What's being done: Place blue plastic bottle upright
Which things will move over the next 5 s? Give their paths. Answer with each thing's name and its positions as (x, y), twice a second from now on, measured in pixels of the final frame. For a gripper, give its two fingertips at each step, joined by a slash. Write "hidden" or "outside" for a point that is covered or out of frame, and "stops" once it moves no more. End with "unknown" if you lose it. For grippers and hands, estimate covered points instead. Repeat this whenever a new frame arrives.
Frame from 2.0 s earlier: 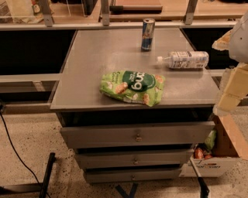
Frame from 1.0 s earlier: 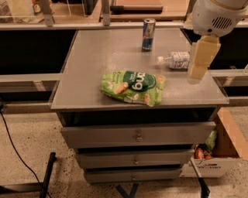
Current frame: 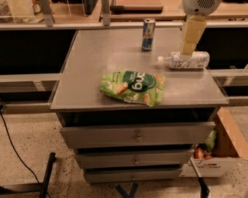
clear plastic water bottle: (185, 60) (185, 60) (185, 60) (185, 60) (185, 60) (185, 60) (185, 60) (183, 64) (182, 67) (182, 65) (184, 59)
robot gripper: (185, 59)/(182, 18) (188, 57)/(184, 18) (191, 62)/(184, 22) (191, 69)/(183, 30) (189, 74)/(181, 38) (188, 77)/(181, 42) (184, 78)/(181, 47) (182, 78)/(180, 54) (179, 77)/(179, 61) (178, 75)/(178, 59) (178, 68)/(179, 52)

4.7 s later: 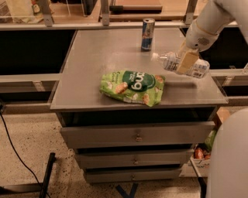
clear plastic water bottle: (183, 65) (184, 56) (188, 46) (184, 42) (184, 42) (185, 44) (185, 46) (186, 54) (188, 59) (191, 60) (191, 60)
robot gripper: (177, 74)/(178, 58) (179, 65)/(179, 50) (182, 56)/(182, 42) (179, 53)/(180, 39) (179, 52)/(181, 39) (180, 54)/(183, 41) (179, 56)/(183, 44) (181, 63)/(184, 51) (183, 69)/(186, 56) (185, 70)/(188, 57) (185, 70)/(189, 58)

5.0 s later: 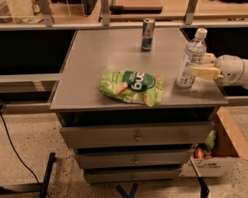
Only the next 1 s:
robot gripper: (185, 70)/(189, 58) (197, 76)/(195, 52) (209, 82)/(202, 47)

